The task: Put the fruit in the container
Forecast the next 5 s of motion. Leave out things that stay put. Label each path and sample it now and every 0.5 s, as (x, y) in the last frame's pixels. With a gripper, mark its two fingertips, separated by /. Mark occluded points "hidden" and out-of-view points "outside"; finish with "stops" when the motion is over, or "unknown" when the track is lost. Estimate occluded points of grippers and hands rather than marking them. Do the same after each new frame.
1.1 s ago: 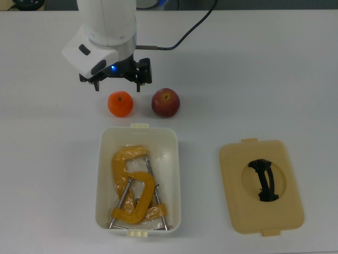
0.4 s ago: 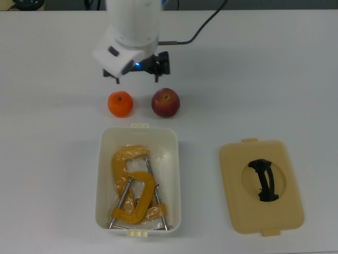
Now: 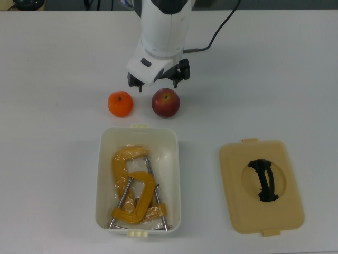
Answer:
red apple: (166, 103) (166, 103) (166, 105) (163, 107) (134, 113) (129, 147) (130, 162) stops
gripper: (143, 90)/(174, 86) (150, 96)/(179, 91) (154, 109)/(179, 104) (155, 109)/(184, 106) (114, 110)/(149, 112) (112, 125)/(149, 129) (115, 115)/(152, 120) (110, 93)/(144, 94) (108, 94)/(138, 93) (105, 98)/(135, 97) (111, 102)/(134, 101)

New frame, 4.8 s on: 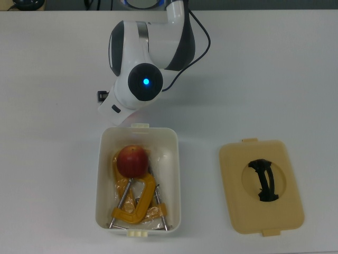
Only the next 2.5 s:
orange: hidden (132, 103) (134, 122) (147, 180) (154, 215) (154, 215)
gripper: (108, 100)/(134, 99) (118, 100)/(144, 99) (120, 118)/(151, 120) (114, 143)/(151, 149) (95, 116)/(132, 124) (86, 88)/(124, 93)

